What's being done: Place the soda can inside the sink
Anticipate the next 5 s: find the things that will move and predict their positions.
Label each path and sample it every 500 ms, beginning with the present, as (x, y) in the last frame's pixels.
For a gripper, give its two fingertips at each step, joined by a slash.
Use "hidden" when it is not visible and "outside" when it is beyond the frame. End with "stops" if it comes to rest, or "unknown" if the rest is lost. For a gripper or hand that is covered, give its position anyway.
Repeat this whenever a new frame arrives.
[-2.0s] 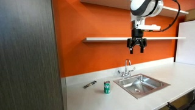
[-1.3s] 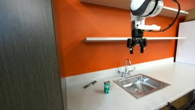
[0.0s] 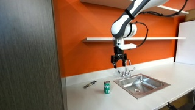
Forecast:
gripper: (123, 66)/(116, 68) (120, 72)/(113, 75) (117, 76)/(110, 79) (113, 79)/(107, 82) (113, 81)/(106, 84) (112, 82)/(106, 85) (111, 82)/(105, 85) (112, 82)/(106, 85) (112, 82)/(106, 85) (111, 83)/(105, 86) (110, 84)/(106, 86)

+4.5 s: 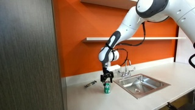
green soda can: (107, 87) (107, 86) (107, 86) (107, 85) (107, 83) (110, 81) (116, 80) (122, 79) (128, 79) (131, 81) (135, 82)
gripper: (111, 83)/(105, 86) (110, 84)/(106, 86) (110, 84)/(106, 86) (109, 82)/(105, 84) (109, 80)/(105, 82) (112, 79)/(108, 81) (118, 77)/(113, 79) (124, 77)/(120, 79) (131, 78)/(126, 79) (135, 78)/(131, 79) (138, 80)/(133, 81)

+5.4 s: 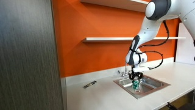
green soda can: (136, 84) (135, 86) (134, 88) (133, 90) stops
gripper: (139, 82)/(134, 83) (138, 85)/(133, 86) (137, 88)/(131, 89) (136, 89)/(131, 90) (137, 89)/(130, 90) (137, 88)/(130, 89) (136, 85)/(128, 86) (134, 82)/(127, 83) (133, 80)/(126, 81) (135, 81)/(127, 82) (138, 82)/(130, 84)

